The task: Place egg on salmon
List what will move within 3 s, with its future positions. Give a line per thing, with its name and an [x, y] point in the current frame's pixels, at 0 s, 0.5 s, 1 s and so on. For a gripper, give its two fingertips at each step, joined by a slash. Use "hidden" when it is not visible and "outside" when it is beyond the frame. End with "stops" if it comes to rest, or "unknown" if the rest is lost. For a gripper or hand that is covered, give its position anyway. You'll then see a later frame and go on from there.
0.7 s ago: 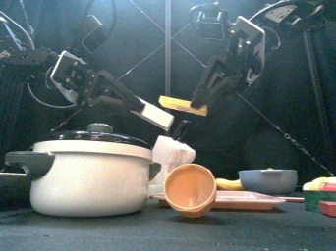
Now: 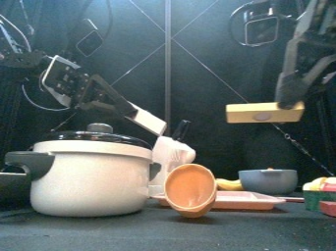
yellow egg block: [265, 113] [334, 170] [330, 179] [327, 188] [323, 197] [326, 198] [330, 199]
left gripper: [136, 113]/[135, 116] [132, 108]/[130, 112] stops

